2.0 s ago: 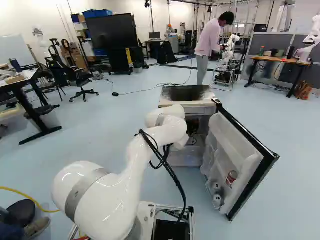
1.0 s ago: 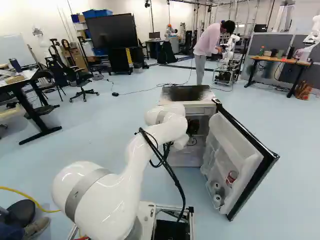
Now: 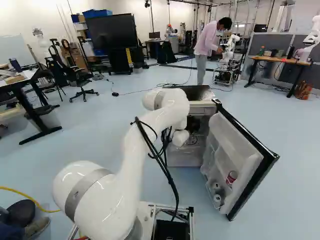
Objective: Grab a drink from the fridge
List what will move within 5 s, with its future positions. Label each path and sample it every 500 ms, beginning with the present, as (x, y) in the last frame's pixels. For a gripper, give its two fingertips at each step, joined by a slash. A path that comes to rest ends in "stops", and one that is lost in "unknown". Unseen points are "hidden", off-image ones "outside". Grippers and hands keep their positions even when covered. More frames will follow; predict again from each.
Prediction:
red soda can: (193, 127) (192, 128) (191, 129) (188, 129) (185, 129) (180, 129) (175, 128) (174, 125) (174, 120) (174, 115) (174, 110)
robot gripper: (188, 127)/(197, 127) (188, 128)/(196, 128) (186, 129)/(195, 129) (183, 129)/(192, 130) (181, 129)/(190, 130) (175, 129)/(185, 129) (171, 128)/(180, 129) (169, 125)/(179, 126) (169, 120)/(179, 121) (169, 115)/(179, 116) (169, 110)/(179, 111)

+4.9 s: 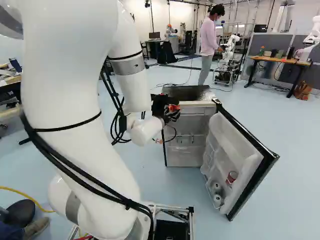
red soda can: (174, 111) (174, 104) (174, 97) (174, 95) (175, 93) (175, 93) (175, 93) (175, 93) (175, 93) (175, 93) hidden
robot gripper: (169, 111)/(179, 112) (169, 104)/(179, 104) (170, 97)/(179, 98) (170, 94)/(180, 95) (170, 93)/(180, 94) (170, 92)/(180, 93) (170, 92)/(181, 93) (168, 91)/(184, 92) (165, 91)/(186, 92) (169, 89)/(192, 90) (178, 86)/(201, 89)

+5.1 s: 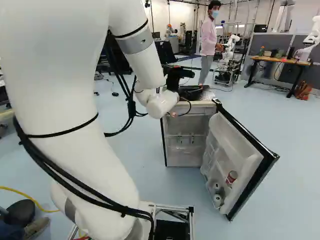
robot gripper: (180, 86)/(202, 89) (191, 88)/(212, 94) (201, 92)/(222, 100) (212, 96)/(231, 107) (222, 100)/(241, 115) (231, 105)/(250, 121) (238, 110)/(257, 127) (242, 112)/(263, 131) (244, 113)/(266, 132) stops

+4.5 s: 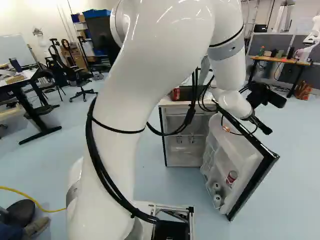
black mini fridge door: (236, 160) (236, 160) (236, 160) (236, 160) (236, 160) (229, 160) (214, 159) (200, 153) (193, 148) (190, 143) (188, 139)
robot gripper: (246, 115)/(270, 133) (246, 113)/(268, 133) (245, 112)/(267, 133) (245, 116)/(266, 136) (243, 121)/(262, 141) (236, 125)/(254, 145) (227, 128)/(244, 149) (216, 130)/(231, 151) (206, 131)/(221, 153) (198, 132)/(212, 153) (189, 133)/(204, 153)

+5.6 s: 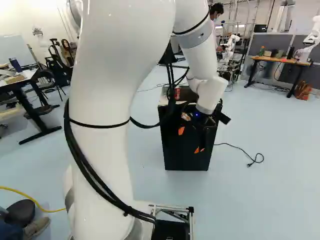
robot gripper: (179, 134)/(195, 152) (174, 132)/(191, 148) (173, 126)/(189, 139) (171, 120)/(189, 131) (170, 117)/(188, 128) (169, 115)/(187, 125) (169, 115)/(187, 126) (169, 110)/(188, 120) (168, 101)/(188, 108) (166, 97)/(187, 101) (164, 93)/(185, 96)

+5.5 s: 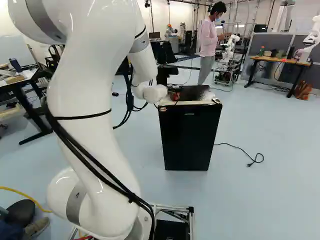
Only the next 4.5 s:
red soda can: (175, 93) (175, 93) (175, 93) (175, 92) (175, 88) (173, 88) (172, 88) (168, 90) (162, 96) (157, 101)
robot gripper: (162, 89)/(183, 91) (164, 90)/(184, 91) (166, 91)/(186, 92) (171, 92)/(181, 93) (170, 87)/(181, 88) (169, 87)/(179, 88) (167, 87)/(177, 88) (163, 89)/(174, 90) (156, 95)/(167, 96) (151, 100)/(163, 101)

